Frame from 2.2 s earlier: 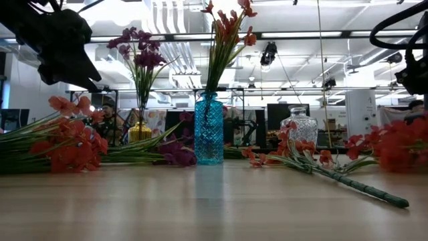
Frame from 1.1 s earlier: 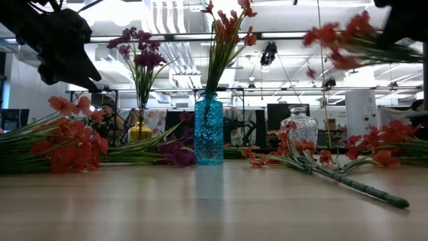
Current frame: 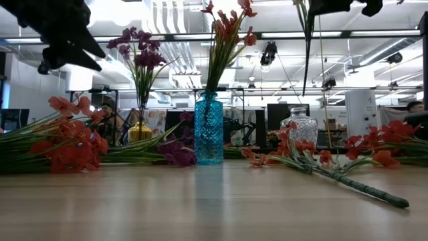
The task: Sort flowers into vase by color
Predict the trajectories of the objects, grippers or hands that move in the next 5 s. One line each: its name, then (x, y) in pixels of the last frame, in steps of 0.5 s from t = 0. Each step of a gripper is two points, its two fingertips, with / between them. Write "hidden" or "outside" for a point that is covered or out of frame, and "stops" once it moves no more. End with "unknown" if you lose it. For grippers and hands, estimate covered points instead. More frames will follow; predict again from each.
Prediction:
red flower bunch: (306, 27) (306, 33) (302, 39) (298, 45) (293, 51) (291, 58) (289, 64) (287, 71) stops
robot's left gripper: (100, 68)/(104, 58) (101, 64)/(105, 54) (102, 65)/(105, 55) (101, 65)/(104, 56) (101, 65)/(104, 56) (101, 65)/(105, 55) (95, 62)/(98, 47) (95, 25)/(96, 3) (40, 40)/(44, 18) outside outside
robot's right gripper: (310, 13)/(311, 13) (309, 23)/(310, 23) (304, 32)/(304, 32) (300, 37)/(300, 37) (293, 39)/(299, 40) (288, 43)/(301, 44) (290, 51)/(307, 55) (309, 70)/(325, 74) (318, 71)/(332, 79) (327, 68)/(339, 78) (327, 68)/(338, 78)

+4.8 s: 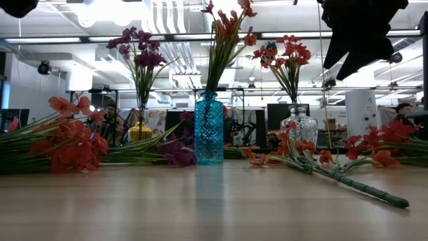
wide orange flower bunch: (52, 131) (52, 131) (52, 131) (54, 132) (63, 134) (61, 123) (64, 86) (80, 41) (51, 19) (77, 16) (154, 16)
robot's left gripper: outside outside outside outside outside outside outside (30, 43)/(30, 43) outside outside outside
robot's right gripper: (327, 68)/(339, 78) (330, 66)/(340, 76) (329, 65)/(339, 75) (327, 63)/(337, 74) (327, 63)/(336, 74) (327, 63)/(336, 74) (327, 63)/(336, 74) (333, 58)/(339, 70) (322, 16)/(322, 36) outside outside

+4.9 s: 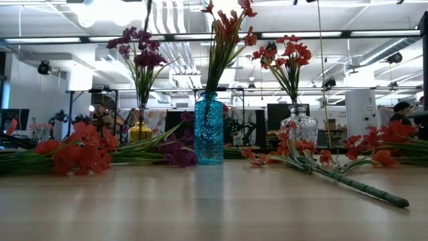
wide orange flower bunch: (148, 15) (179, 22) (202, 27) (224, 27) (228, 29) (225, 32) (220, 35) (215, 38) (213, 41) stops
slender orange flower bunch: (224, 50) (224, 50) (224, 50) (224, 50) (224, 50) (224, 50) (224, 50) (223, 52) (221, 56) stops
robot's left gripper: outside outside outside outside outside outside outside (148, 9)/outside (144, 10)/(144, 0) stops
robot's right gripper: outside outside outside outside outside outside outside outside outside (212, 5)/(213, 6) (212, 8)/(213, 9)

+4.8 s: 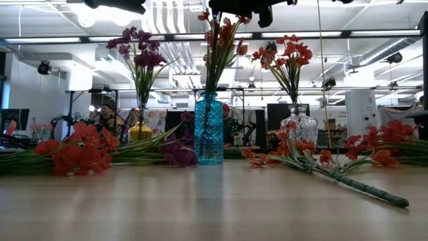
wide orange flower bunch: (213, 44) (213, 45) (212, 46) (213, 47) (214, 48) (211, 48) (203, 46) (201, 46) (203, 46) (206, 46) (213, 46)
slender orange flower bunch: (221, 57) (217, 60) (215, 62) (215, 62) (215, 62) (216, 61) (223, 60) (226, 58) (227, 56) (228, 53) (237, 51)
blue glass vase: (209, 129) (209, 129) (209, 129) (211, 129) (213, 129) (213, 129) (216, 129) (218, 129) (218, 129) (218, 129) (222, 129)
robot's left gripper: (144, 11)/(144, 1) (143, 12)/(144, 2) (143, 13)/(144, 3) (143, 13)/(144, 3) (143, 13)/(144, 3) (144, 13)/(145, 4) (143, 13)/(144, 4) (143, 14)/(144, 6) (146, 15)/(148, 5) (163, 24)/(173, 20) (194, 24)/(201, 16)
robot's right gripper: (212, 6)/(213, 7) (208, 18)/(209, 19) (209, 21)/(210, 22) (209, 23)/(210, 24) (209, 31)/(212, 33) (206, 30)/(216, 37) (212, 20)/(223, 29) (213, 13)/(222, 23) (222, 35)/(229, 40) (231, 42)/(236, 46) (233, 10)/(234, 18)

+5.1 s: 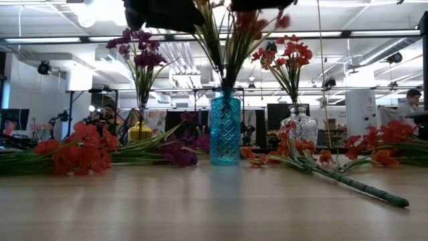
wide orange flower bunch: (216, 46) (226, 46) (226, 46) (226, 47) (223, 48) (220, 49) (222, 47) (223, 46) (223, 46) (223, 47) (226, 49)
slender orange flower bunch: (242, 50) (261, 48) (258, 47) (255, 47) (252, 49) (249, 52) stops
blue glass vase: (225, 128) (241, 128) stops
robot's left gripper: (195, 29)/(202, 22) (200, 34)/(208, 29) (197, 40)/(205, 35) (195, 44)/(202, 39) (193, 41)/(200, 36) outside outside outside outside outside outside
robot's right gripper: (233, 2)/(234, 10) outside/(232, 1) outside/(228, 1) outside outside outside outside outside outside/(216, 2) outside/(217, 3) outside/(217, 3)

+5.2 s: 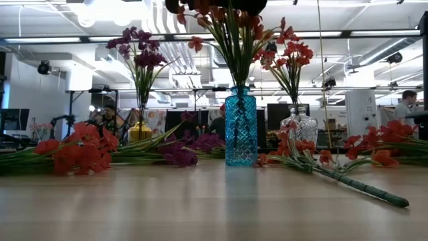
robot's left gripper: outside outside/(238, 2) outside (241, 4)/(241, 4) (239, 10)/(239, 10) (236, 16)/(236, 16) (239, 4)/(230, 3) outside outside (247, 1)/(247, 1) (246, 5)/(246, 5)
robot's right gripper: outside/(217, 3) outside outside outside outside/(218, 6) outside/(219, 9) outside/(218, 3) outside/(218, 4) outside/(217, 2) outside/(217, 2) outside/(228, 9)

